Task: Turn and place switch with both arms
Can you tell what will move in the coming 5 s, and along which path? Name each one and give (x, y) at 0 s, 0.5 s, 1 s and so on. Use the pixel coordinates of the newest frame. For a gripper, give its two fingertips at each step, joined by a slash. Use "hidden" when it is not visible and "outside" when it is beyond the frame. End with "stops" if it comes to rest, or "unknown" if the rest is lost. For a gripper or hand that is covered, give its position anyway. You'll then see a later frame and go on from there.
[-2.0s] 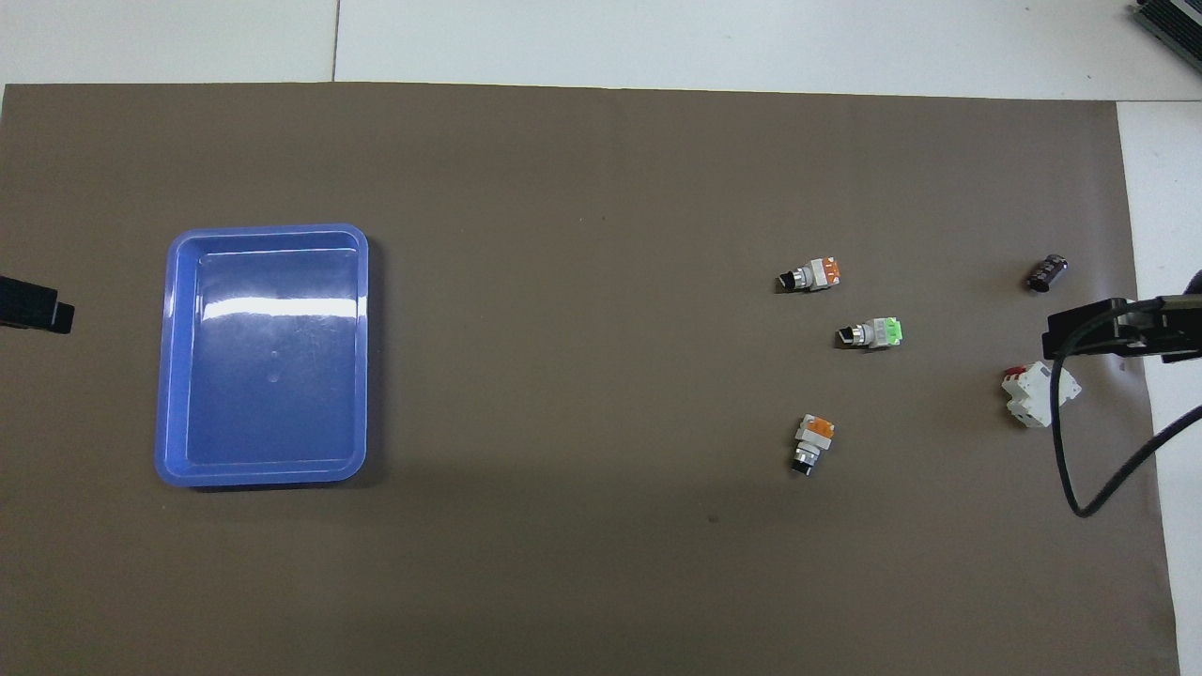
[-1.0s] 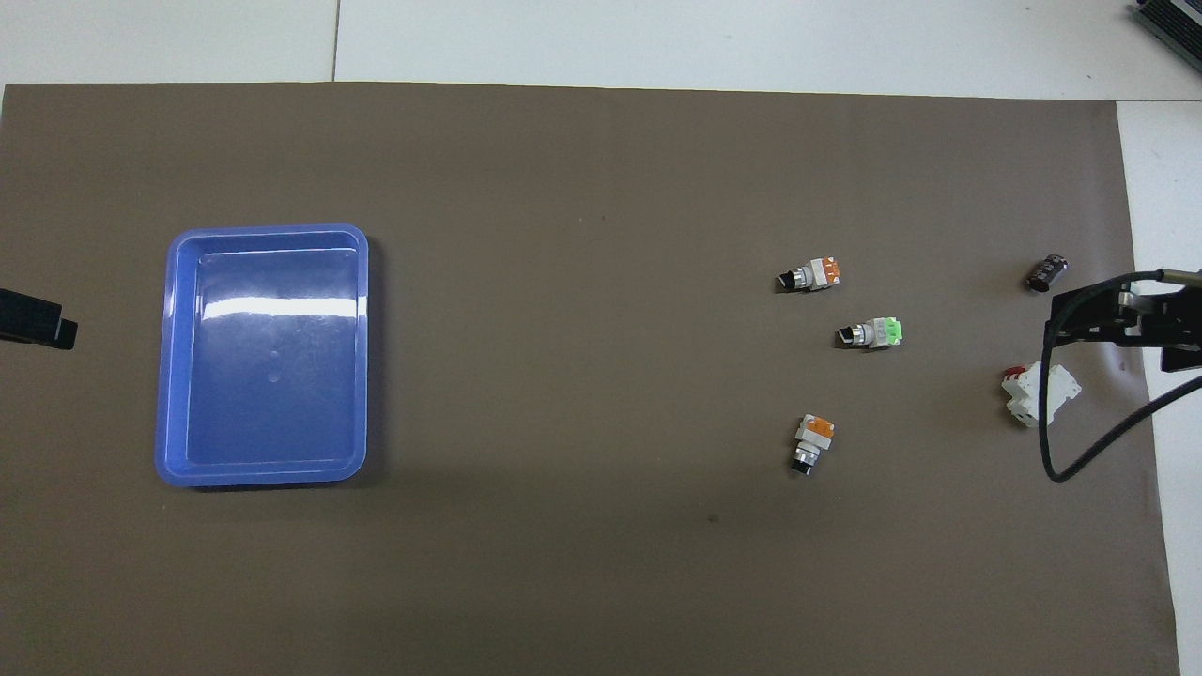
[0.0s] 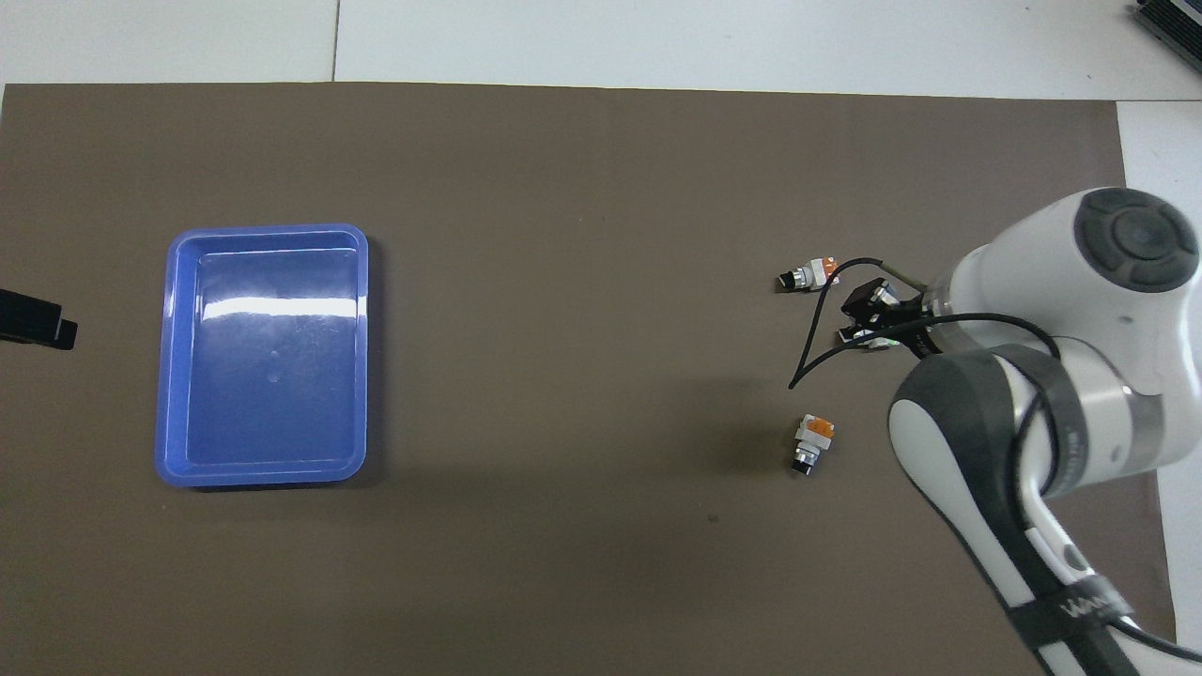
orange and white rotary switch: (811, 443) (811, 443) (811, 443) (811, 443) (812, 442) (791, 382) (669, 291) (534, 303) (454, 343) stops
robot's left gripper: (57, 334)/outside (57, 334)/outside (57, 334)/outside (67, 339)/outside (89, 340)/outside (94, 341)/outside (146, 359)/(40, 342) (253, 324)/(162, 346) (309, 243)/(252, 329) (368, 229)/(324, 332) (409, 282)/(386, 328)
robot's right gripper: (919, 378)/(853, 330) (869, 439)/(811, 396) (846, 466)/(793, 422) (841, 467)/(790, 425) (823, 452)/(802, 431) (793, 402)/(780, 371) (660, 318)/(661, 279) (520, 334)/(523, 291) (451, 371)/(454, 325) stops

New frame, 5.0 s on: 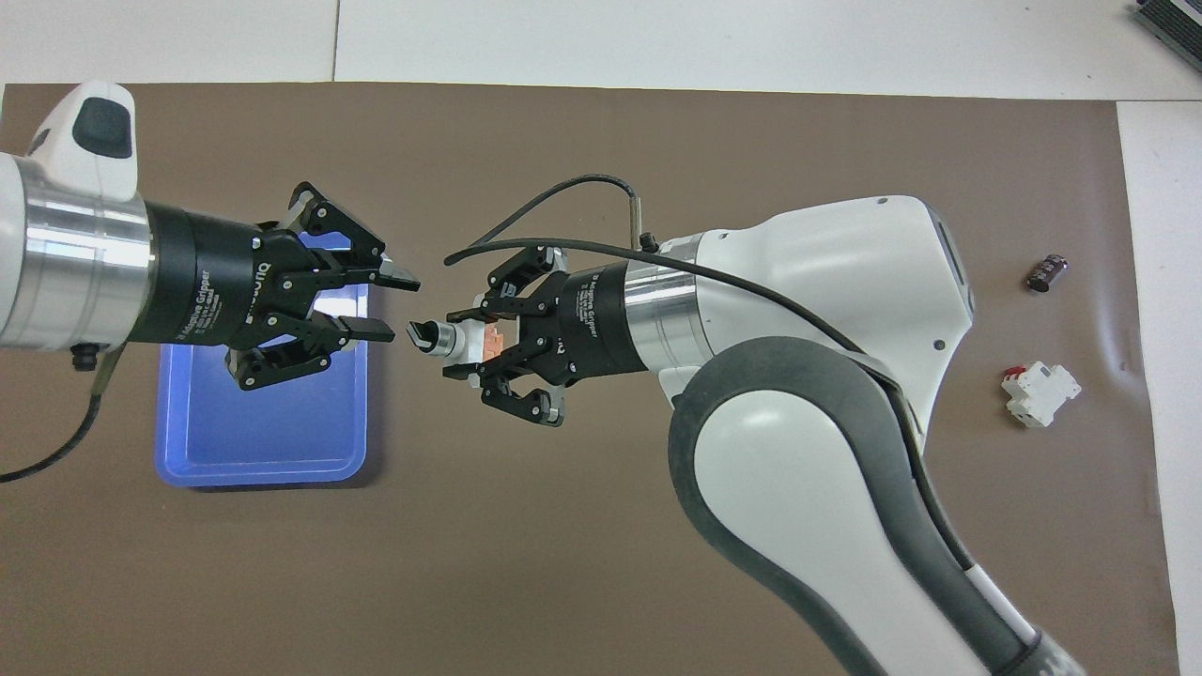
orange and white rotary switch: (456, 340) (456, 342) (456, 347) (456, 351) (456, 353) (458, 353) (455, 355) (450, 363) (443, 374) stops
robot's left gripper: (407, 277)/(382, 329) (416, 311)/(401, 339) (420, 329)/(405, 355) (420, 332)/(409, 351) (423, 334)/(412, 352) (419, 340)/(414, 349) (416, 344)/(410, 351) (414, 350)/(407, 354) (405, 369)/(398, 369) (405, 377)/(398, 376) (404, 380)/(398, 377)
robot's right gripper: (453, 369)/(456, 324) (454, 372)/(457, 326) (453, 377)/(455, 331) (454, 384)/(456, 339) (454, 384)/(456, 338) (456, 382)/(458, 337) (453, 386)/(454, 340) (450, 389)/(452, 344) (443, 405)/(443, 359) stops

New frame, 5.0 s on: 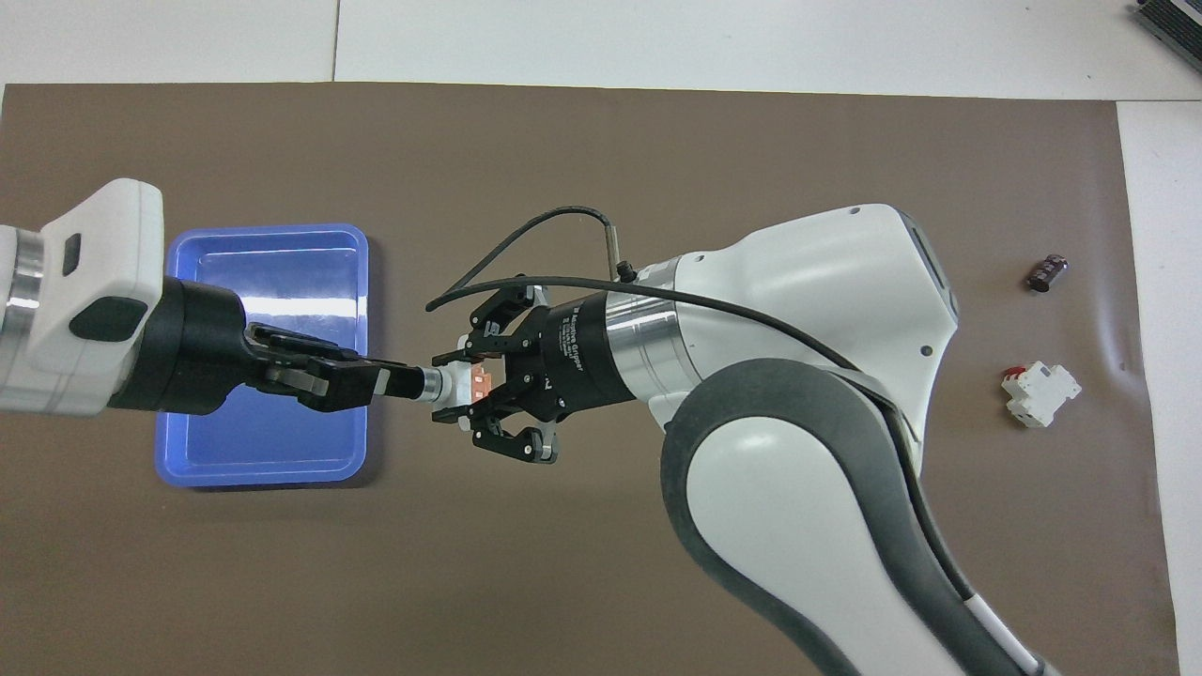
orange and white rotary switch: (443, 383) (445, 385) (445, 389) (445, 389) (443, 389) (422, 399) (373, 379) (305, 385) (280, 394) (283, 401) (285, 404)
robot's left gripper: (404, 380)/(398, 377) (406, 383)/(400, 378) (405, 388)/(400, 381) (405, 388)/(400, 381) (404, 388)/(400, 380) (385, 401)/(381, 393) (341, 373)/(336, 366) (282, 386)/(277, 379) (253, 391)/(249, 384) (274, 403)/(259, 379) (264, 437)/(206, 387)
robot's right gripper: (443, 413)/(443, 367) (445, 415)/(444, 368) (444, 418)/(443, 371) (444, 418)/(444, 371) (446, 418)/(445, 370) (516, 435)/(506, 328) (615, 400)/(586, 294) (763, 329)/(709, 251) (976, 274)/(896, 234) (1104, 290)/(1001, 276) (1143, 314)/(1032, 303)

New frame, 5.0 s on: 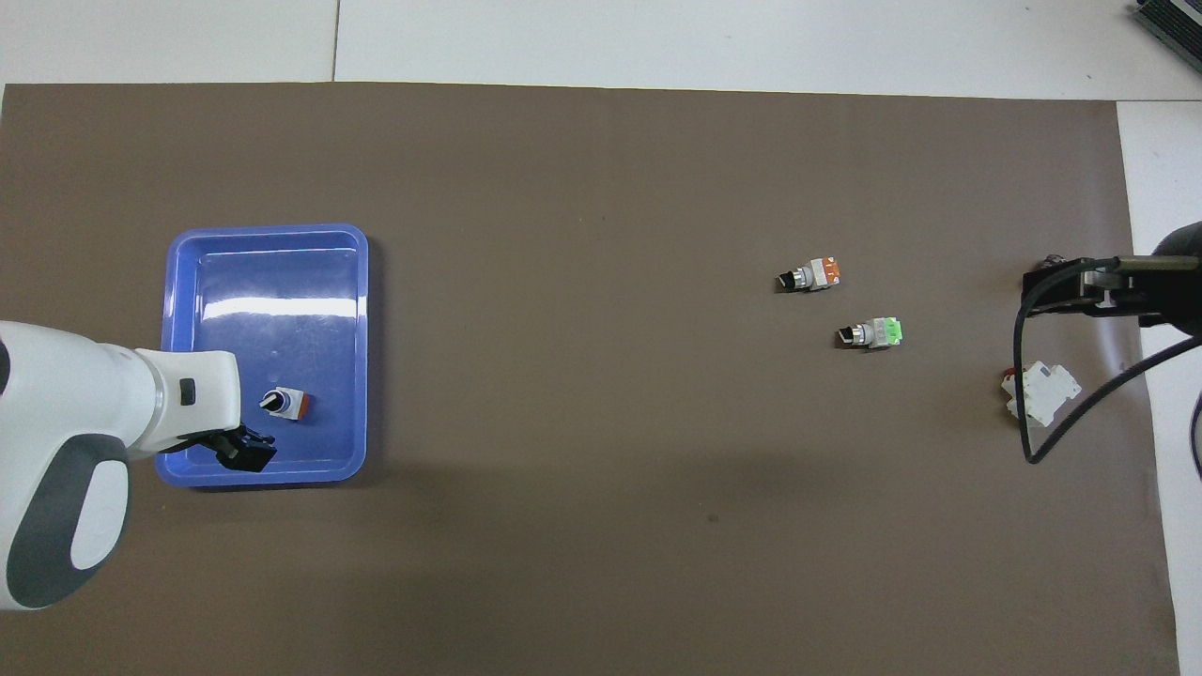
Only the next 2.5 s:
robot's left gripper: (262, 439)/(201, 392) (203, 391)/(114, 369) (120, 307)/(10, 287) (88, 345)/outside (92, 363)/outside (100, 357)/outside
robot's right gripper: (1144, 313)/(1032, 304) (1149, 317)/(1036, 311) (1148, 322)/(1036, 316) (1149, 324)/(1036, 318) (1144, 331)/(1033, 325) (1159, 349)/(1049, 342)

